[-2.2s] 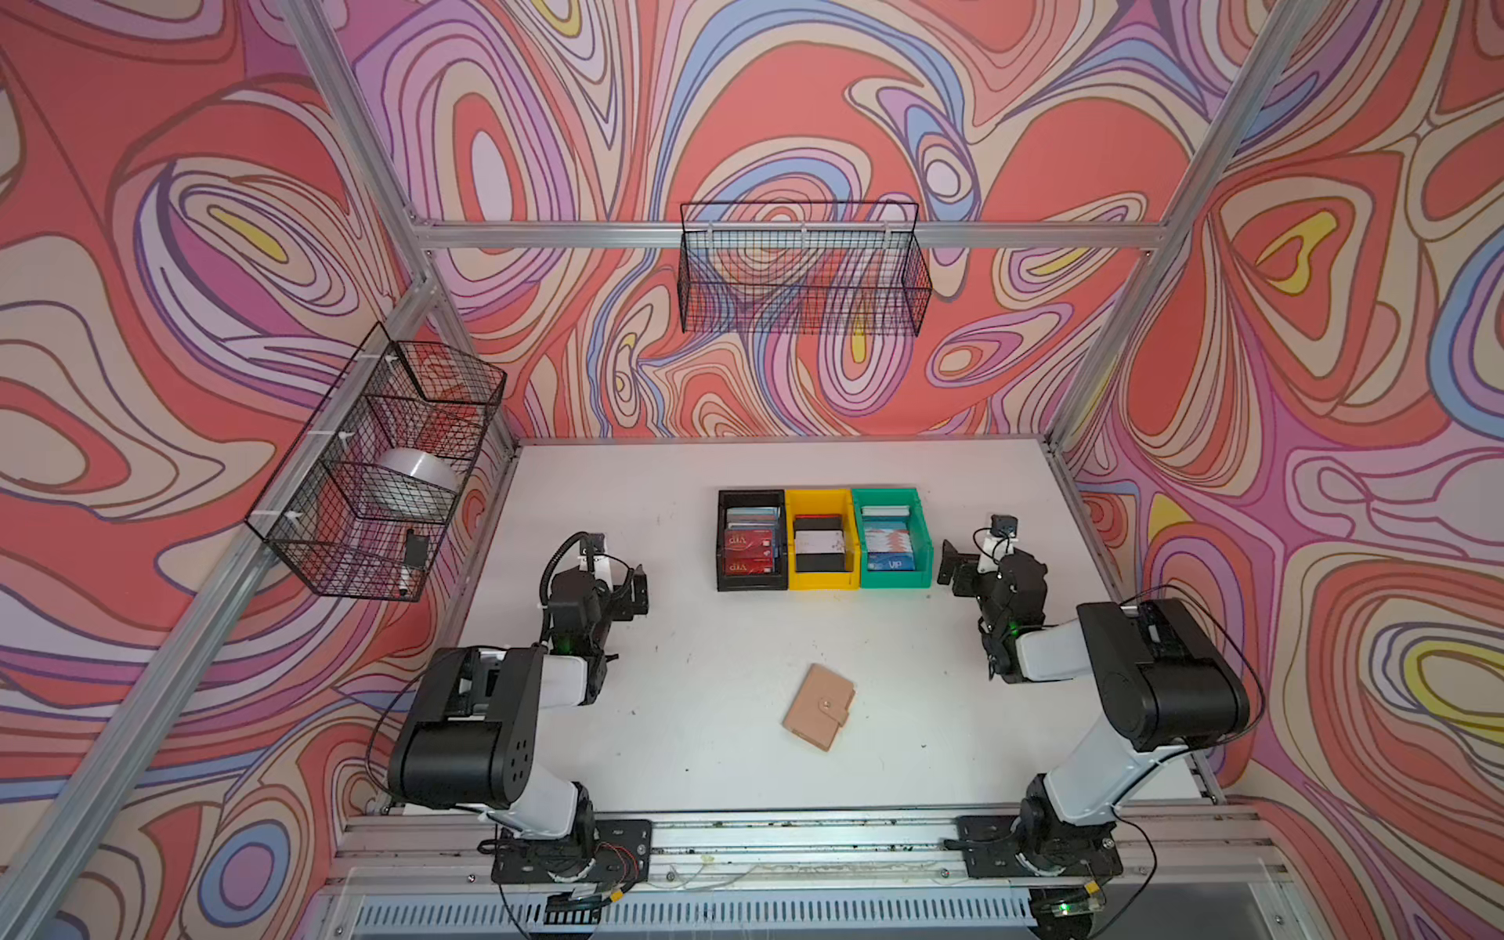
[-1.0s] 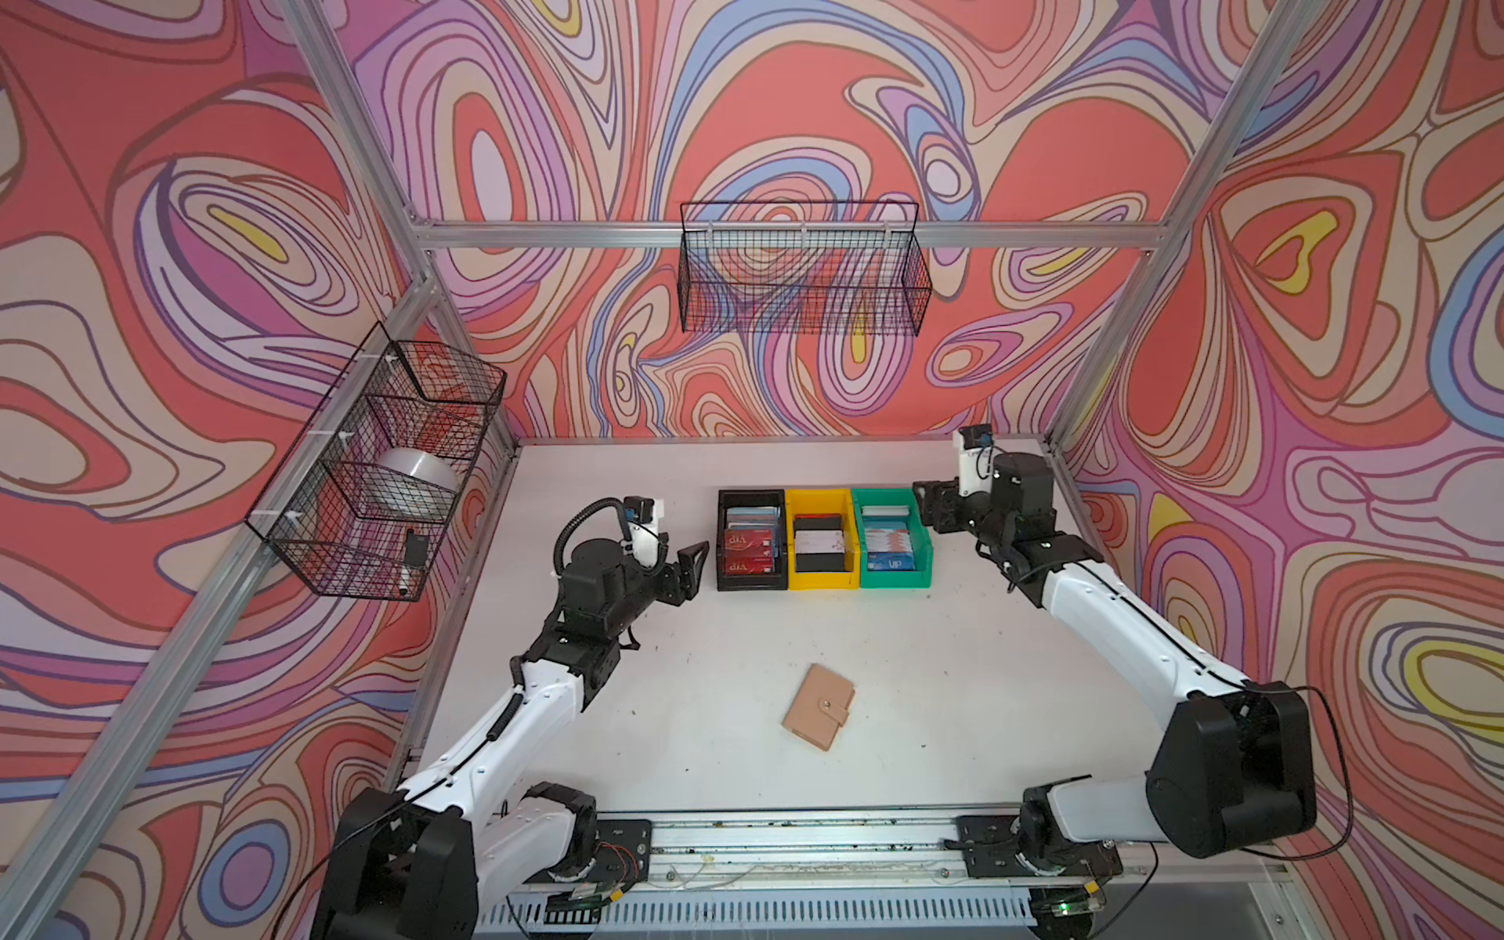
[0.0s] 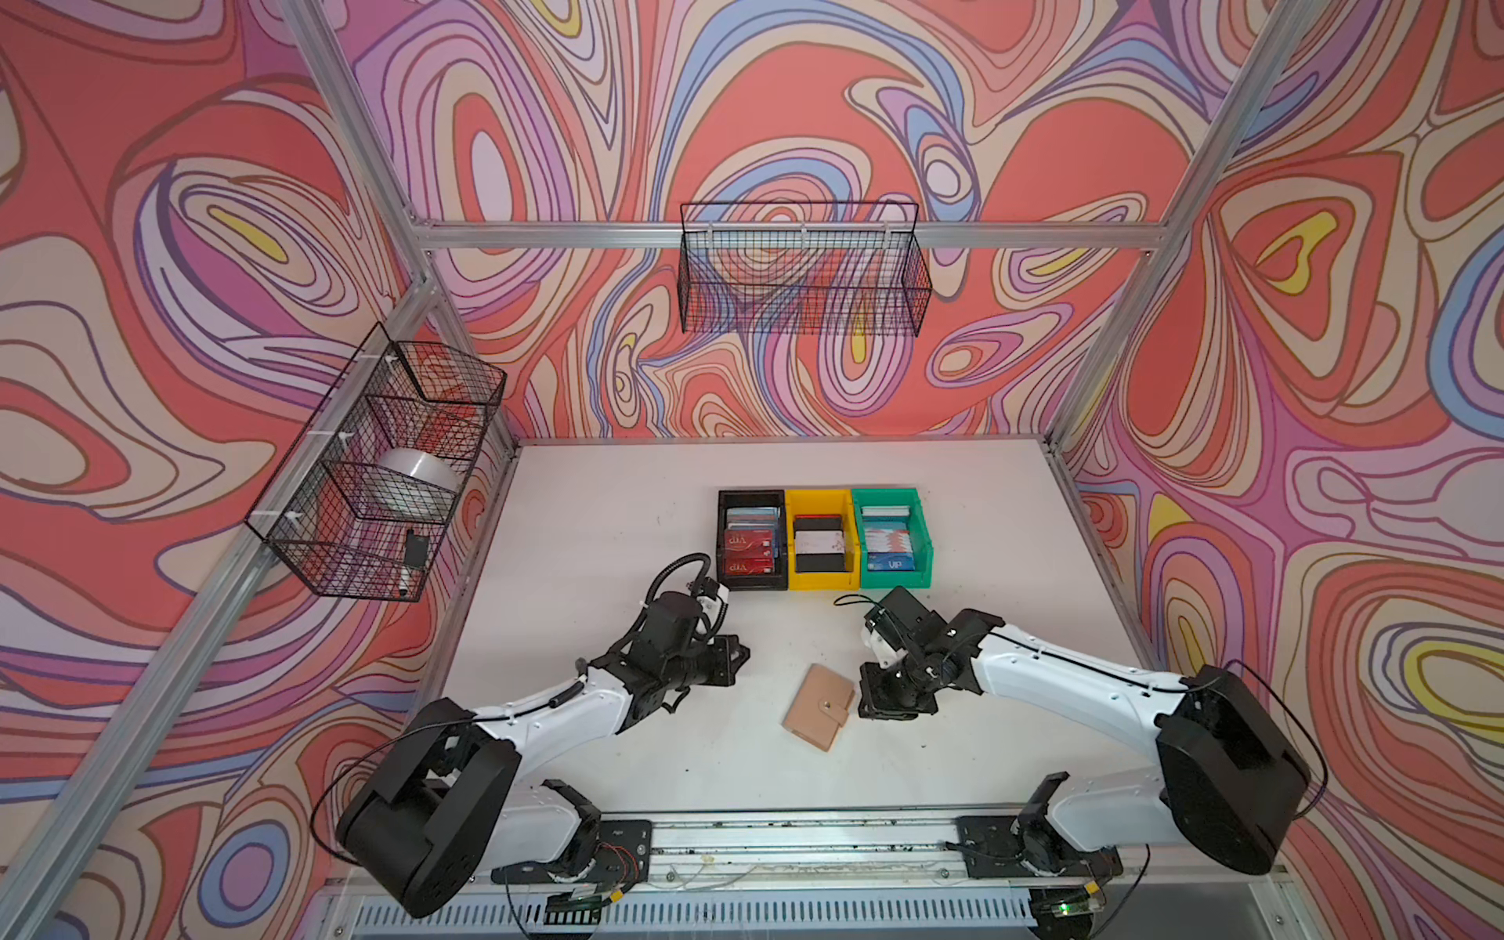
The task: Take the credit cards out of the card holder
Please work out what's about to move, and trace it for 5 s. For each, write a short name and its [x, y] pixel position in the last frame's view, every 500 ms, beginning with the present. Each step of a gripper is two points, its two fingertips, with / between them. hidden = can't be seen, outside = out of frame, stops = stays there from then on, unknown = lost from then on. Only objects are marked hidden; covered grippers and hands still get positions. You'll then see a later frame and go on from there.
tan leather card holder: [818, 705] [806, 701] [796, 698] [794, 695] [793, 691] [792, 686] [789, 666] stops
robot's left gripper: [749, 653]/[749, 653] [769, 651]/[769, 651] [760, 659]/[760, 659] [770, 680]/[770, 680] [774, 689]/[774, 689] [769, 677]/[769, 677] [776, 653]/[776, 653] stops
robot's right gripper: [860, 712]/[869, 713] [844, 708]/[849, 708] [810, 661]/[815, 660] [834, 674]/[838, 673] [826, 712]/[830, 711] [814, 705]/[819, 704] [820, 673]/[825, 672] [809, 651]/[820, 648] [786, 650]/[802, 644] stops

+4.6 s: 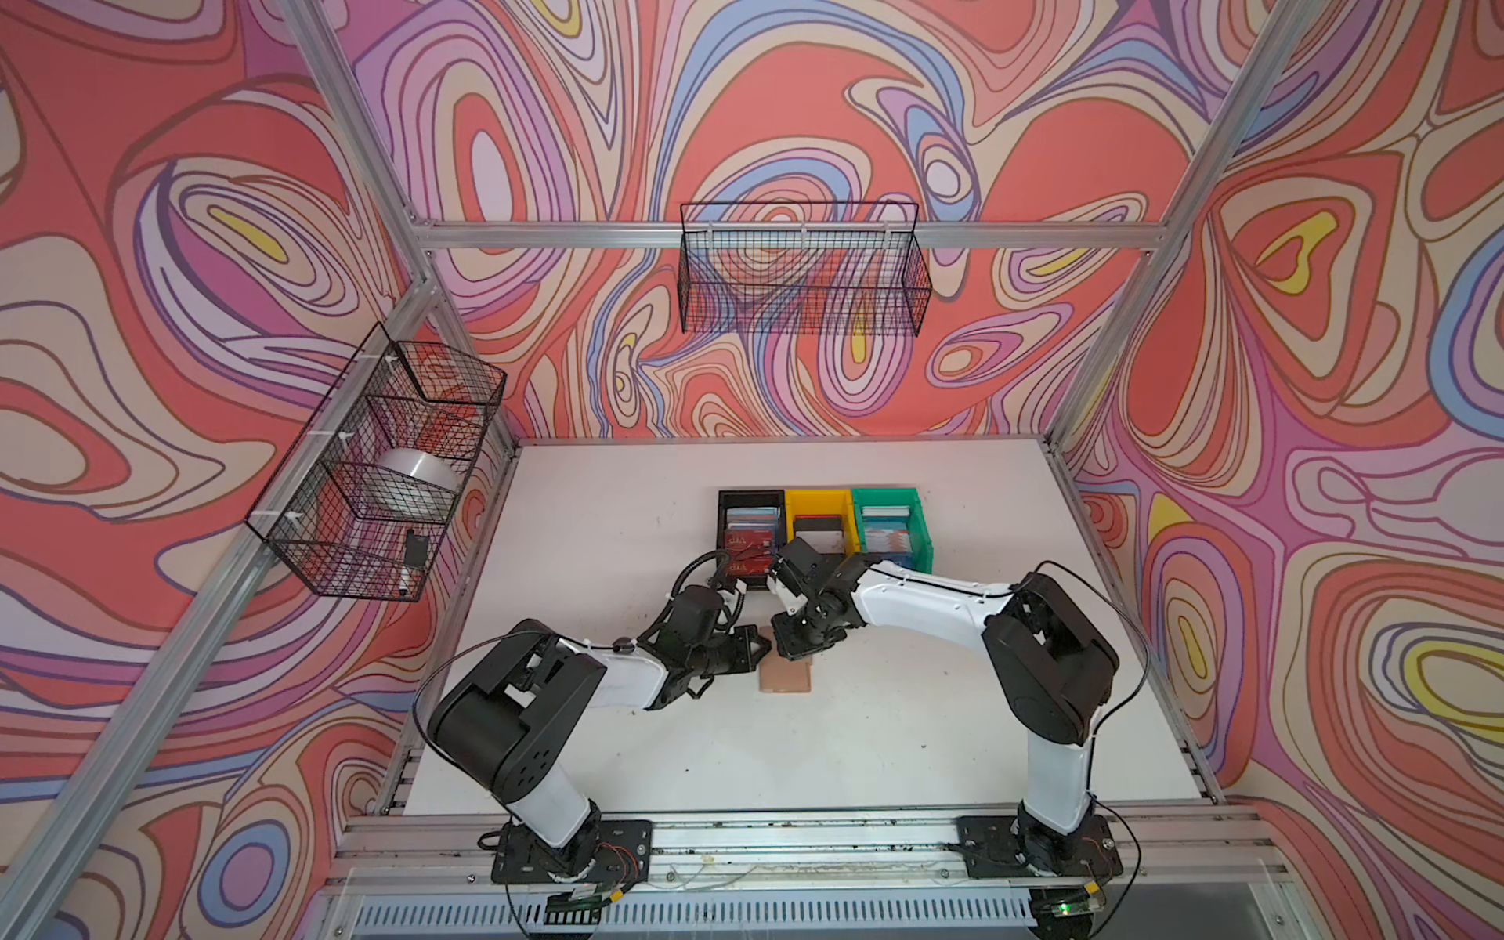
robot's right gripper: [780, 652]/[794, 647] [777, 655]/[793, 649] [782, 654]/[794, 649] [776, 659]/[794, 650] [787, 654]/[792, 652] [787, 654]/[791, 652] [827, 649]/[829, 649] [820, 637]/[834, 635] [791, 650]/[799, 649] [803, 665]/[811, 664] [797, 661]/[807, 662]

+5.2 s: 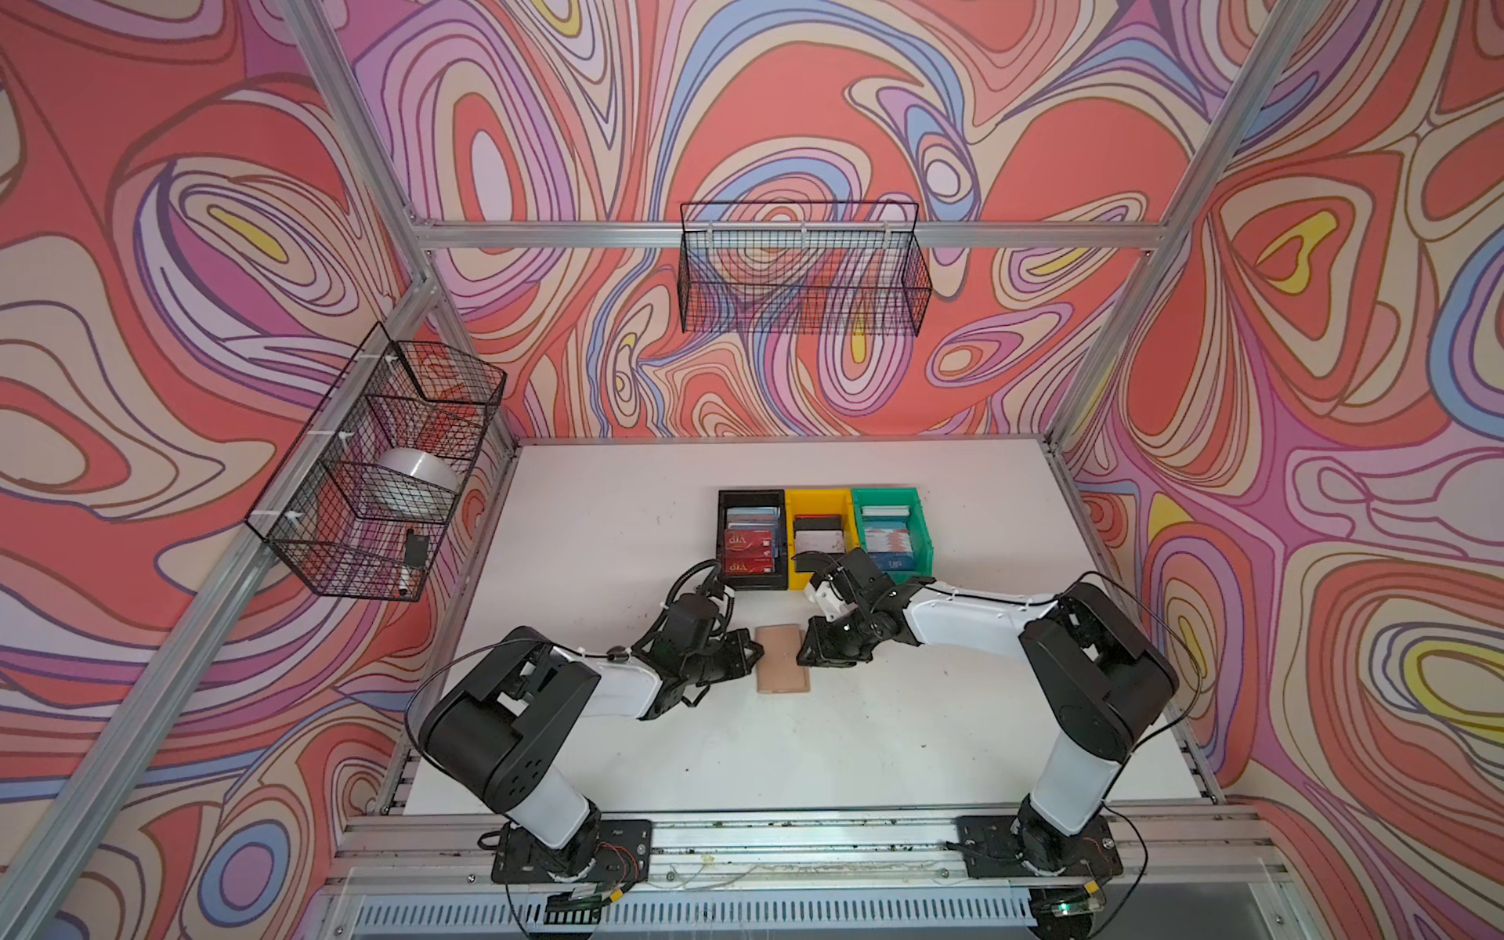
robot's left gripper: [761, 652]/[761, 652] [761, 652]/[761, 652] [761, 652]/[761, 652] [761, 652]/[761, 652] [755, 640]/[755, 640] [740, 644]/[740, 644] [710, 643]/[710, 643] [708, 651]/[708, 651] [720, 618]/[720, 618] [726, 638]/[726, 638] [731, 635]/[731, 635]
robot's right gripper: [797, 661]/[807, 661] [794, 650]/[804, 650] [795, 654]/[804, 655] [789, 651]/[798, 652] [783, 643]/[791, 644] [769, 638]/[776, 638] [735, 648]/[741, 649] [725, 651]/[734, 652] [726, 660]/[743, 661] stops

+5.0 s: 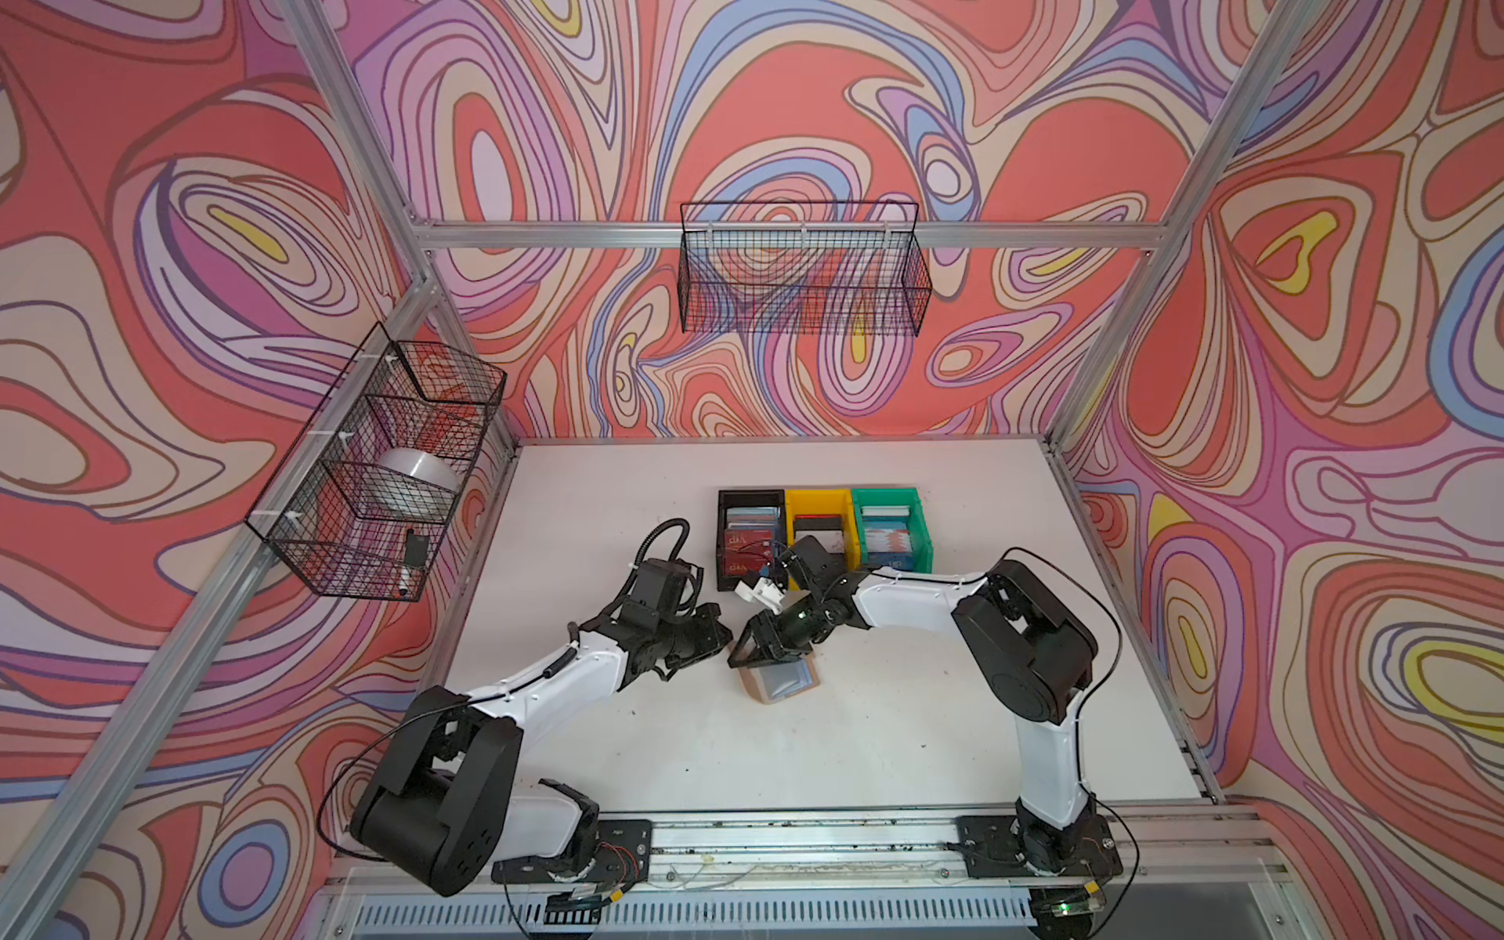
tan leather card holder: [773, 665] [768, 667] [806, 660] stops
robot's left gripper: [731, 635]/[731, 635] [728, 647]/[728, 647] [725, 655]/[725, 655] [728, 647]/[728, 647] [745, 583]/[745, 583] [759, 586]/[759, 586] [772, 588]/[772, 588] [783, 587]/[783, 587] [841, 593]/[841, 593] [836, 616]/[836, 616] [829, 627]/[829, 627]
robot's right gripper: [730, 664]/[746, 665] [731, 660]/[748, 660] [751, 647]/[769, 645] [767, 646]/[785, 645] [789, 649]/[806, 649] [785, 648]/[798, 647] [789, 665]/[798, 665] [816, 628]/[826, 628] [852, 639]/[862, 640] [857, 643]/[867, 644] [846, 647]/[855, 649]

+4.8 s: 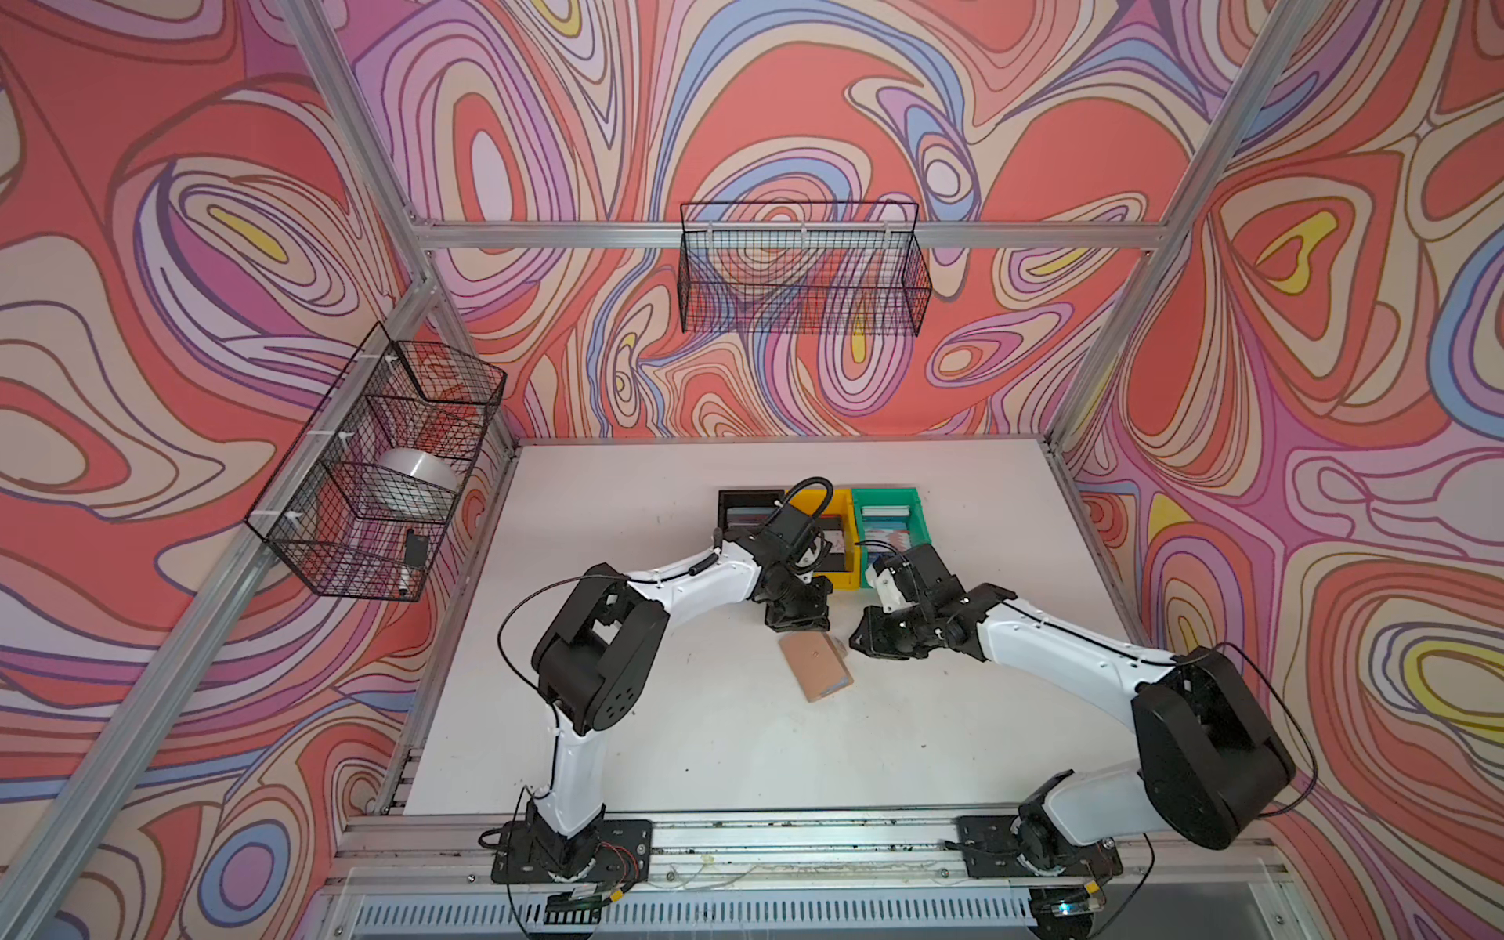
tan leather card holder: [815, 665] [813, 665] [808, 667] [802, 668] [797, 670] [785, 679] stops
robot's left gripper: [829, 627]/[829, 627] [830, 624]/[830, 624] [830, 624]/[830, 624] [817, 631]/[817, 631] [784, 673]/[784, 673] [772, 684]/[772, 684] [754, 692]/[754, 692] stops
robot's right gripper: [851, 642]/[860, 644] [845, 659]/[854, 660] [832, 665]/[840, 665] [810, 675]/[818, 674] [805, 675]/[813, 674] [811, 669]/[821, 668] [805, 667]/[815, 667] [797, 665]/[807, 664] [798, 667]/[808, 667] [789, 676]/[801, 675] [772, 682]/[783, 680]

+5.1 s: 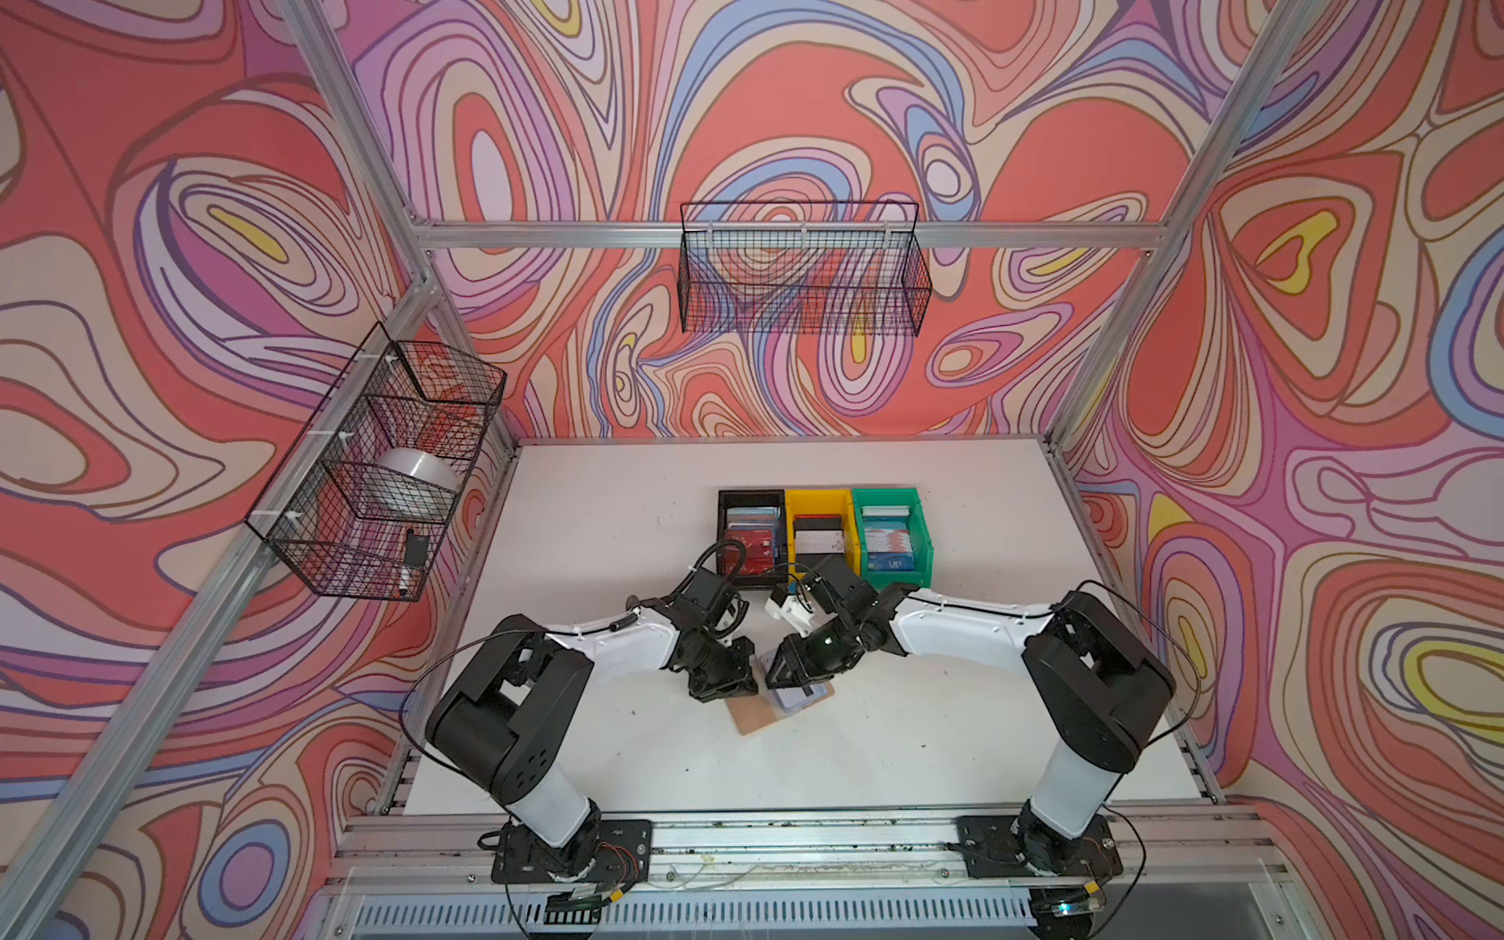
robot's left gripper: [754, 690]/[754, 690] [726, 677]/[726, 677] [730, 667]/[730, 667] [730, 658]/[730, 658] [745, 658]/[745, 658] [741, 692]/[741, 692] stops
robot's right gripper: [767, 685]/[778, 682] [769, 695]/[781, 693] [763, 692]/[775, 689] [762, 692]/[773, 690] [761, 693]/[773, 690] [760, 692]/[771, 690] [794, 665]/[807, 663] [796, 674]/[808, 672] [790, 677]/[801, 676] [795, 651]/[805, 649] [796, 661]/[804, 660]

